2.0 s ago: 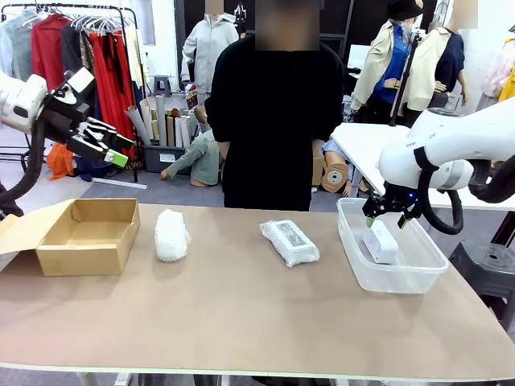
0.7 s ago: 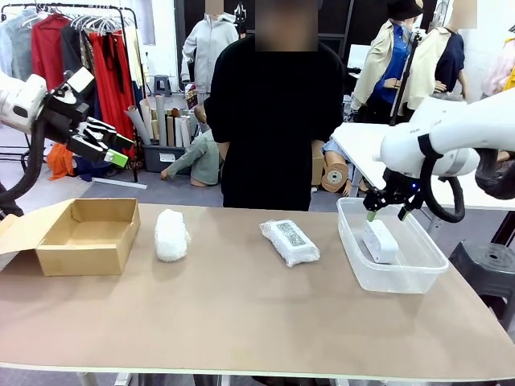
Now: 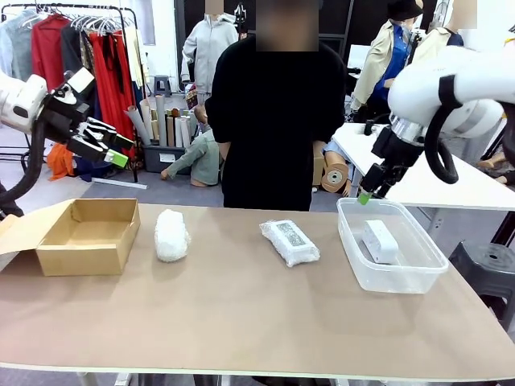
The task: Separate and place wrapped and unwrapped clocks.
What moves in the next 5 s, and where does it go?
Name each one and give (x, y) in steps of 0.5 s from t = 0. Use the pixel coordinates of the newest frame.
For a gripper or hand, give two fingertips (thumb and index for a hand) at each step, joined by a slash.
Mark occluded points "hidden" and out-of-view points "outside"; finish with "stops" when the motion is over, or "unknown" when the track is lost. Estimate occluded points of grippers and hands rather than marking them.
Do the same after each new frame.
hand on the left: outside outside outside outside outside (225, 205)/(220, 209) (226, 208)/(221, 213) (217, 201)/(213, 207) (223, 188)/(224, 196) (262, 181)/(270, 192) (273, 190)/(283, 207)
robot's right gripper: (382, 196)/(362, 202) (347, 183)/(350, 194) (345, 153)/(354, 164) (349, 149)/(353, 162) (348, 151)/(352, 164) (351, 157)/(358, 171) stops

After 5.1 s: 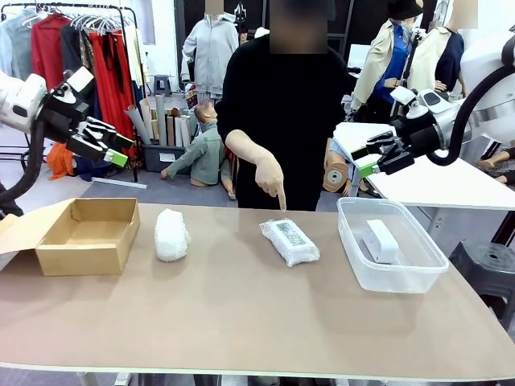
hand on the left: (274, 192)/(284, 211) (272, 187)/(280, 204) (268, 186)/(276, 202) (267, 182)/(274, 198) (266, 178)/(275, 194) (267, 178)/(276, 194) (267, 179)/(275, 195) (267, 179)/(274, 195) (267, 179)/(275, 195) (270, 179)/(278, 195) outside
robot's left gripper: (126, 161)/(132, 146) (126, 161)/(132, 146) (128, 162)/(133, 147) (157, 153)/(154, 141) (180, 155)/(163, 142) (201, 186)/(186, 172) (204, 187)/(189, 173) (212, 186)/(193, 175) (255, 185)/(227, 175) (287, 195)/(258, 188) (293, 199)/(264, 198)

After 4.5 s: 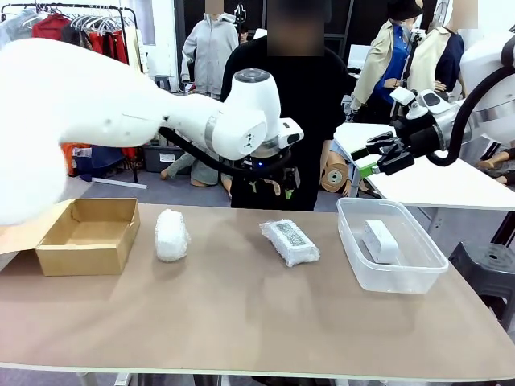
robot's left gripper: (287, 195)/(258, 188) (293, 199)/(264, 198) (294, 199)/(265, 199) (304, 202)/(275, 204) (311, 211)/(282, 218) (309, 215)/(282, 224) (306, 227)/(279, 235) (305, 233)/(279, 240) (304, 236)/(278, 243) stops

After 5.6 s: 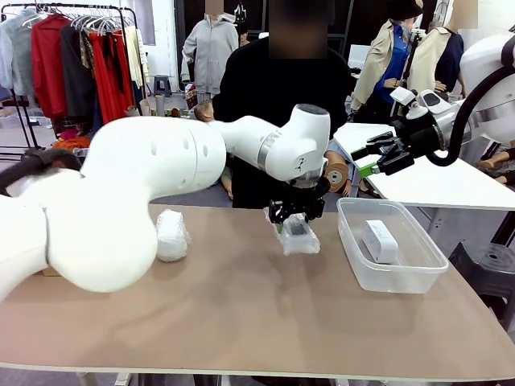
flat bubble-wrapped digital clock: (293, 230) (289, 216) (287, 193) (285, 170) (284, 151) (284, 152) (285, 152) (283, 154) (264, 149) (206, 132) (138, 132)
robot's left gripper: (306, 227)/(282, 230) (302, 215)/(275, 211) (292, 203)/(263, 198) (303, 176)/(272, 171) (302, 150)/(270, 144) (302, 152)/(270, 146) (302, 152)/(270, 146) (302, 152)/(270, 146) (291, 157)/(259, 148) (233, 133)/(200, 122) (158, 132)/(117, 124)

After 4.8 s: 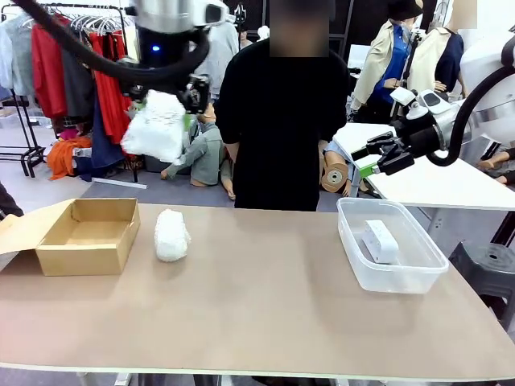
flat bubble-wrapped digital clock: (158, 124) (109, 144) (102, 150) (93, 157) (73, 163) (36, 166) (46, 168) (61, 170) (62, 174) (61, 187) (60, 193)
robot's left gripper: (183, 127)/(145, 118) (134, 143)/(91, 137) (119, 149)/(75, 144) (120, 152)/(77, 147) (105, 163)/(62, 153) (55, 169)/(15, 158) (63, 169)/(30, 158) (83, 170)/(52, 163) (84, 171)/(53, 164) (82, 187)/(52, 182) (78, 193)/(50, 189)

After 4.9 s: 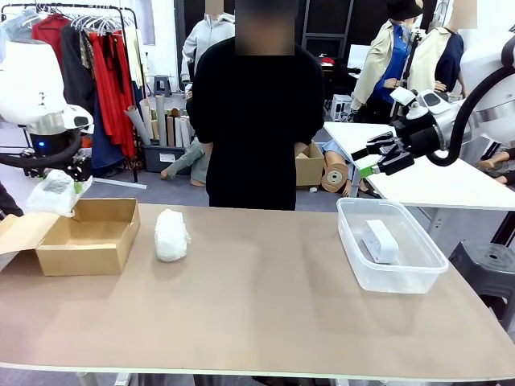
flat bubble-wrapped digital clock: (59, 192) (65, 197) (71, 203) (75, 211) (77, 216) (76, 221) (74, 225) (77, 228) (80, 230) stops
robot's left gripper: (77, 192)/(49, 187) (82, 196)/(55, 192) (91, 205)/(64, 202) (94, 212)/(68, 209) (96, 215)/(70, 211) (95, 217)/(67, 214) (93, 224)/(65, 221) (92, 227)/(64, 224) (94, 227)/(63, 223) (96, 225)/(62, 221) (100, 217)/(66, 213)

